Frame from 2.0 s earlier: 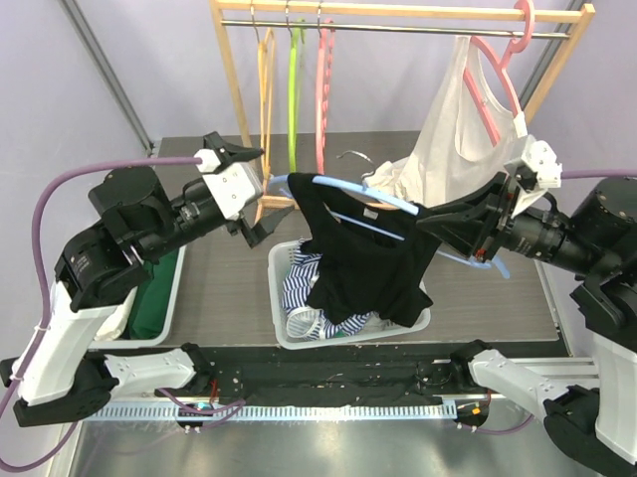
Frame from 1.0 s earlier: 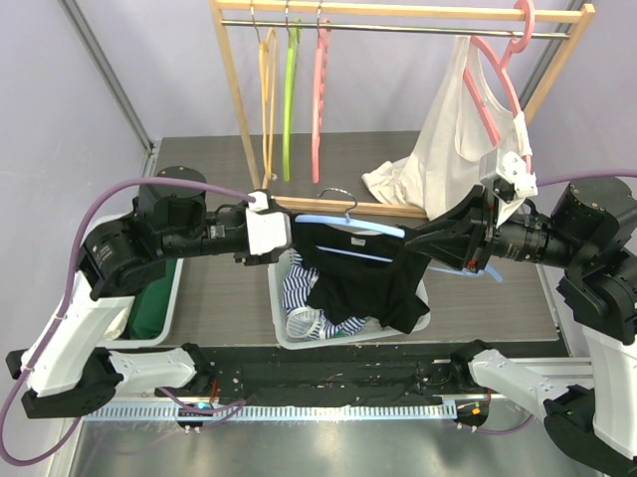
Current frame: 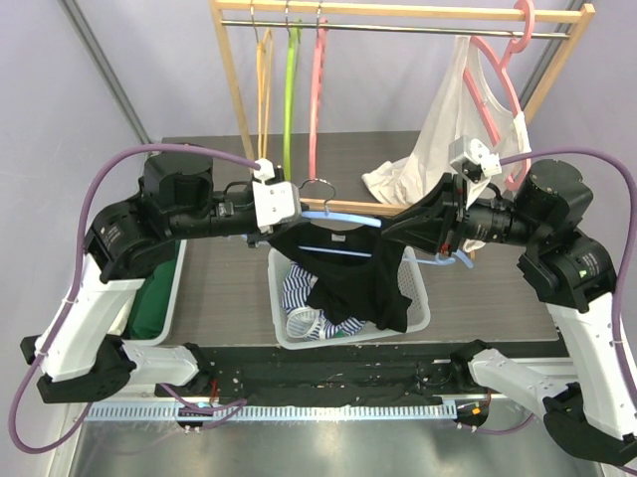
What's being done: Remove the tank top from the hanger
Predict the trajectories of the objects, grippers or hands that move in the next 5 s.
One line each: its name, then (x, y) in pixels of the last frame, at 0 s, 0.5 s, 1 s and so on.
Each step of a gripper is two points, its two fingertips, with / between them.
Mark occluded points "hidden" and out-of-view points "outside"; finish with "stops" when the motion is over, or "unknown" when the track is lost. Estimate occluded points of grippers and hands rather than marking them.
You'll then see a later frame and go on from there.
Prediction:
black tank top: (347, 272) (343, 268) (338, 264) (337, 259) (336, 257) (337, 257) (339, 257) (354, 248) (362, 248) (366, 254) (361, 257)
light blue hanger: (338, 231) (333, 225) (328, 220) (327, 212) stops
robot's left gripper: (310, 212)/(312, 221) (308, 208)/(309, 215) (316, 199)/(317, 204) (312, 191)/(314, 196) (311, 190)/(312, 195) (310, 189)/(311, 194) (312, 190)/(313, 195) (312, 190)/(314, 195) (311, 191)/(312, 196) (314, 195)/(315, 200) (312, 183)/(313, 188)
robot's right gripper: (384, 229)/(385, 223) (377, 223)/(378, 217) (404, 206)/(423, 182) (401, 224)/(416, 209) (389, 211)/(401, 202) (386, 204)/(394, 198) (385, 205)/(385, 205) (424, 188)/(425, 187) (466, 195)/(467, 195) (479, 220)/(480, 220) (453, 234)/(453, 234)

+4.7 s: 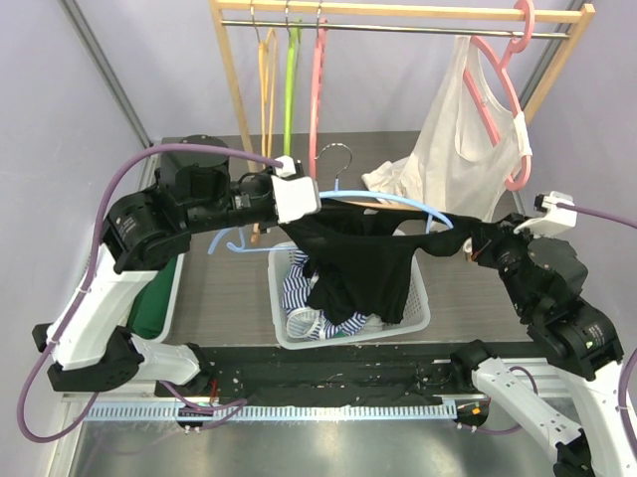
black tank top: (366, 255) (358, 258) (350, 260) (345, 270) (344, 278) (346, 280) (347, 278) (347, 277) (353, 255) stops
light blue hanger: (331, 213) (329, 207) (328, 200) (335, 198) (339, 226) (343, 241) (344, 239) (353, 240) (394, 213) (409, 212) (415, 218)
robot's left gripper: (315, 193)/(316, 198) (311, 181)/(312, 186) (310, 178)/(311, 183) (316, 177)/(317, 182) (330, 201)/(330, 205) (337, 214)/(336, 219) (334, 212)/(334, 216) (342, 177)/(340, 216) (338, 173)/(348, 222) (346, 186)/(355, 210) (361, 193)/(363, 200)
robot's right gripper: (474, 224)/(475, 224) (455, 235)/(456, 235) (426, 241)/(454, 241) (449, 242)/(487, 220) (431, 239)/(468, 208) (411, 255)/(437, 216) (393, 244)/(407, 221) (407, 240)/(409, 237) (445, 218)/(449, 214) (462, 221)/(466, 218) (465, 228)/(469, 225)

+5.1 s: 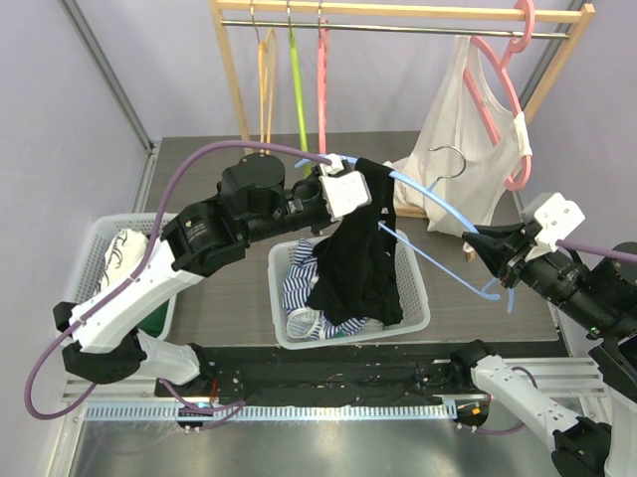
black tank top: (357, 252) (357, 252) (357, 252) (357, 249) (355, 233) (358, 236) (349, 262) (350, 275) stops
light blue hanger: (415, 219) (417, 219) (417, 219) (419, 221) (438, 228) (502, 221) (492, 199) (455, 167) (449, 153) (436, 146) (422, 133)
robot's left gripper: (361, 194)/(363, 198) (350, 181)/(361, 211) (358, 187)/(366, 208) (367, 188)/(367, 188) (340, 128)/(340, 129) (342, 141)/(342, 141) (342, 178)/(342, 178) (324, 224)/(331, 240) (312, 245)/(322, 268) (330, 243)/(344, 280) (335, 271)/(342, 306)
robot's right gripper: (466, 229)/(470, 225) (469, 230)/(473, 227) (468, 231)/(472, 227) (471, 233)/(475, 229) (482, 248)/(487, 244) (561, 269)/(567, 266) (532, 220)/(538, 219) (491, 178)/(496, 177) (485, 163)/(491, 161) (473, 152)/(478, 151) (464, 132)/(469, 130)

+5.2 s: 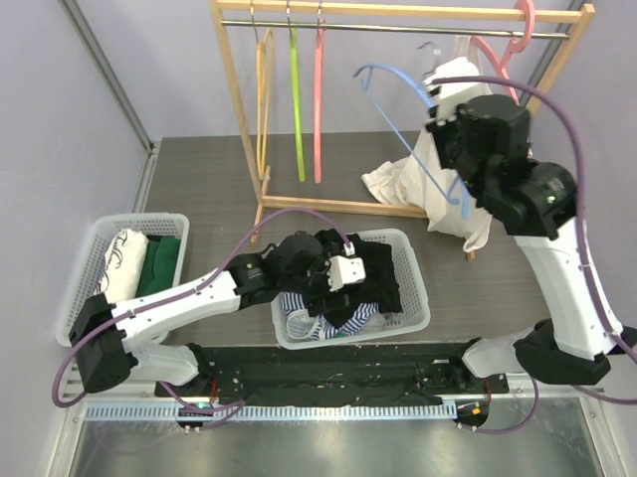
light blue hanger: (418, 129) (396, 121) (392, 98) (384, 86) (379, 82) (384, 81) (381, 86) (374, 92) (370, 96) (369, 99) (378, 100)
robot's left gripper: (332, 273)/(338, 306) (307, 259)/(318, 298) (300, 251)/(311, 293) (298, 247)/(309, 290) (297, 246)/(308, 289) (297, 245)/(308, 288) (297, 245)/(308, 288) (297, 244)/(308, 287) (298, 242)/(310, 285) (298, 237)/(313, 279) (282, 230)/(302, 269)
robot's right gripper: (442, 132)/(448, 129) (418, 122)/(423, 119) (418, 103)/(423, 100) (397, 95)/(402, 92) (399, 85)/(404, 82) (405, 81)/(410, 78) (398, 90)/(403, 87) (392, 96)/(397, 93) (400, 108)/(440, 92) (426, 187)/(460, 173) (350, 261)/(379, 244)

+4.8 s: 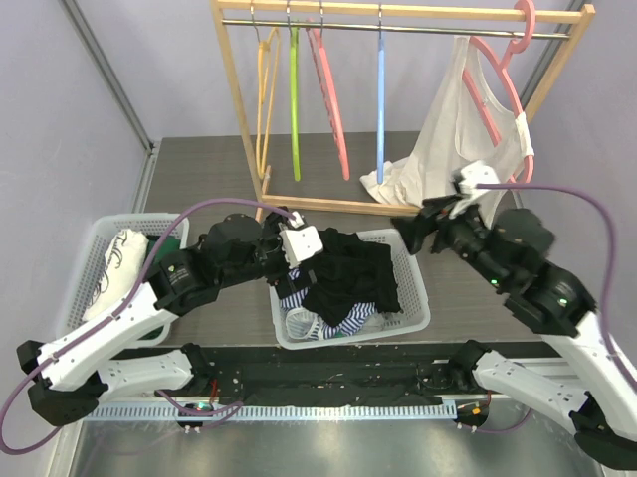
black tank top: (349, 274) (348, 273) (348, 276) (349, 282) (342, 280) (327, 265) (336, 262) (344, 258) stops
light blue hanger: (380, 100) (376, 100) (371, 100) (366, 100) (366, 100) (373, 100) (365, 100) (360, 100) (363, 99) (366, 99) (369, 98)
white laundry basket with striped garment: (349, 289) (349, 289) (349, 289) (349, 289) (341, 280) (326, 261) (336, 258) (344, 256) stops
robot's left gripper: (295, 233)/(312, 274) (278, 231)/(298, 270) (276, 233)/(297, 271) (277, 233)/(297, 271) (277, 233)/(297, 271) (278, 231)/(298, 269) (278, 227)/(298, 266) (277, 221)/(298, 261) (277, 211)/(299, 252) stops
robot's right gripper: (391, 218)/(421, 202) (335, 254)/(363, 239) (339, 264)/(342, 263) (352, 278)/(353, 278) (334, 302)/(335, 302) (328, 276)/(329, 276) (320, 272)/(353, 265) (340, 247)/(378, 236) (517, 149)/(550, 152) (446, 114)/(511, 112) (473, 37)/(540, 45)

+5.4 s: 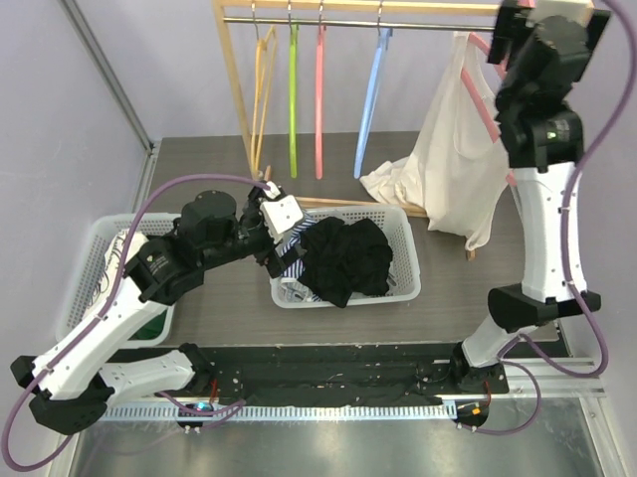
light blue hanger: (371, 97) (368, 100) (366, 100) (367, 100) (368, 100) (367, 100) (363, 97) (367, 101) (370, 103) (369, 103) (352, 100)
pink hanger with plastic hook: (500, 97) (502, 96) (500, 98) (496, 99) (492, 98) (488, 97) (485, 90) (480, 91) (480, 93) (480, 94) (477, 100)
white tank top: (454, 157) (455, 157) (452, 158) (448, 158) (445, 154) (442, 150) (441, 144) (439, 144) (438, 145) (438, 146) (438, 151)
robot's right gripper: (514, 32)/(572, 38) (505, 77)/(561, 80) (488, 115)/(529, 116) (490, 118)/(507, 118) (492, 125)/(496, 125) (497, 120)/(501, 120) (496, 111)/(501, 110) (488, 121)/(493, 121) (488, 125)/(493, 125) (489, 121)/(494, 121) (476, 111)/(502, 110)

